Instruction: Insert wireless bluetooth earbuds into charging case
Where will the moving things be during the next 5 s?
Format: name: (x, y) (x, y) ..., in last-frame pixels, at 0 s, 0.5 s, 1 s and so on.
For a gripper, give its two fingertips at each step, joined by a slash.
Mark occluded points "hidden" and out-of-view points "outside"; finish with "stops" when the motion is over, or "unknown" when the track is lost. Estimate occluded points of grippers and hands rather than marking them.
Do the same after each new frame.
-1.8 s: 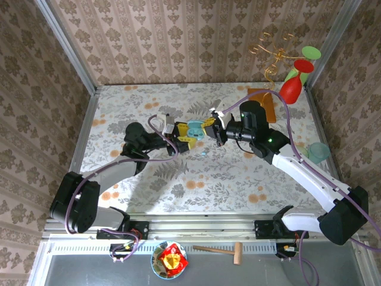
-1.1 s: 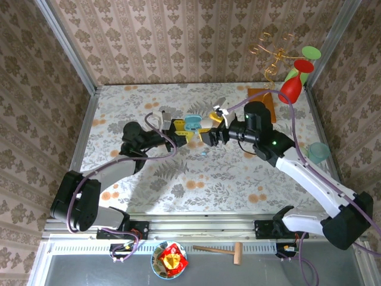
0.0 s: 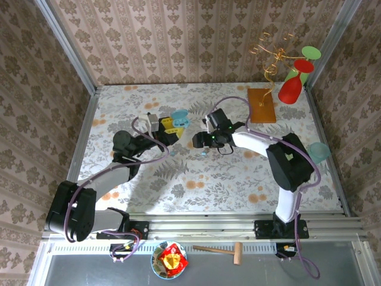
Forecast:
robot's right gripper: (195, 143)/(208, 142) (193, 148)/(204, 147) (196, 152)/(206, 151) (199, 152)/(210, 150) (200, 151)/(205, 148) (201, 151)/(205, 149) (199, 153)/(203, 150) (200, 154)/(204, 150) (201, 155)/(204, 152) (201, 155)/(204, 152) (208, 152)/(211, 151)

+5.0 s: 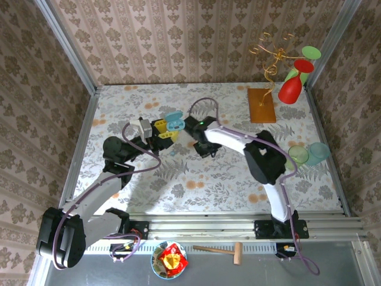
light blue charging case: (174, 121) (177, 120) (177, 120) (178, 122) (181, 123) (184, 124) (186, 125) (186, 125) (184, 123) (181, 121) (178, 120)
small blue earbud: hidden (211, 154) (206, 151) (202, 143) (194, 137) (185, 131) (183, 129) (183, 129) (182, 128) (181, 126) (177, 126)
robot's left gripper: (174, 123)/(177, 130) (176, 123)/(179, 130) (177, 123)/(180, 130) (178, 125)/(181, 130) (182, 127)/(185, 133) (184, 127)/(188, 132) (186, 127)/(190, 133) (186, 128)/(190, 133) (186, 128)/(190, 134) (180, 122)/(184, 128) (177, 122)/(182, 128)
robot's right gripper: (209, 152)/(211, 151) (209, 151)/(211, 151) (205, 147)/(207, 148) (203, 138)/(204, 140) (191, 120)/(193, 121) (185, 124)/(186, 125) (184, 126)/(185, 127) (183, 127)/(186, 127) (182, 125)/(188, 127) (203, 123)/(211, 125) (193, 138)/(202, 140)

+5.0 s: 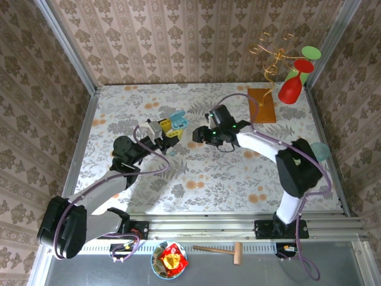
small blue earbud: (173, 153) (173, 153) hidden hidden hidden hidden hidden hidden hidden (204, 163) (204, 163)
robot's right gripper: (194, 138)/(203, 139) (173, 145)/(181, 143) (168, 151)/(174, 149) (170, 153)/(174, 151) (183, 158)/(186, 157) (202, 168)/(208, 165) (201, 168)/(208, 167) (198, 168)/(206, 168) (201, 166)/(208, 166) (201, 158)/(208, 157) (203, 156)/(207, 157)

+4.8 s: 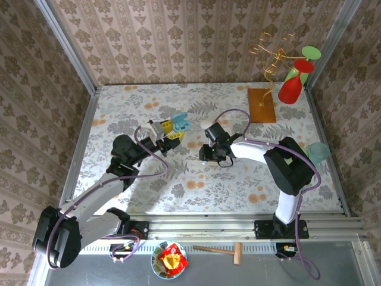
light blue charging case: (180, 122) (181, 122) (181, 123) (181, 123) (181, 123) (184, 126) (186, 128) (188, 130) stops
small blue earbud: (179, 127) (180, 128) (180, 128) (180, 128) (180, 128) (182, 130) (184, 132) stops
robot's left gripper: (179, 124)/(183, 131) (179, 124)/(183, 131) (180, 124)/(184, 131) (179, 124)/(184, 131) (179, 124)/(184, 131) (182, 125)/(186, 131) (185, 130)/(189, 135) (187, 133)/(191, 139) stops
robot's right gripper: (202, 156)/(208, 156) (203, 157)/(207, 157) (203, 159)/(207, 159) (203, 161)/(206, 161) (202, 162)/(204, 162) (209, 145)/(212, 145) (204, 129)/(208, 128) (197, 129)/(200, 127) (195, 128)/(199, 126) (193, 127)/(196, 126) (192, 128)/(195, 127)

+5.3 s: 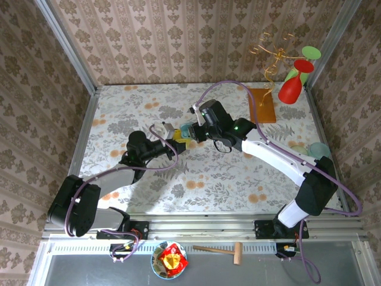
light blue charging case: (189, 131) (189, 131) (188, 129) (189, 131) (187, 131) (185, 125) (183, 123) (182, 120) (186, 121) (193, 123) (209, 142)
robot's left gripper: (187, 134)/(190, 139) (187, 134)/(190, 139) (187, 132)/(190, 137) (187, 133)/(190, 139) (185, 131)/(188, 137) (182, 124)/(186, 130) (181, 122)/(185, 128) (180, 120)/(184, 125) (179, 118)/(186, 126) (177, 120)/(190, 137) (187, 142)/(197, 160)
robot's right gripper: (191, 129)/(194, 127) (188, 131)/(194, 128) (188, 128)/(197, 124) (190, 112)/(203, 110) (190, 127)/(204, 125) (192, 118)/(198, 126) (186, 116)/(188, 123) (184, 120)/(184, 124) (184, 120)/(184, 123) (192, 120)/(193, 123) (211, 142)/(213, 145)

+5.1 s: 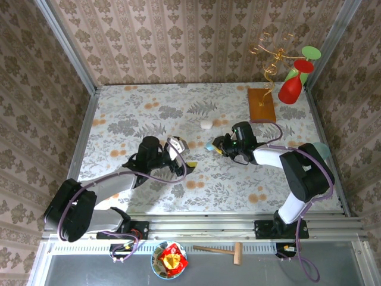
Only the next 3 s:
light blue charging case: (213, 147) (216, 148) (219, 150) stops
robot's left gripper: (187, 143)/(197, 162) (187, 143)/(197, 161) (157, 127)/(176, 138) (120, 135)/(141, 137) (115, 134)/(136, 134) stops
robot's right gripper: (213, 144)/(215, 147) (217, 148)/(224, 154) (229, 135)/(248, 141) (255, 130)/(277, 131) stops

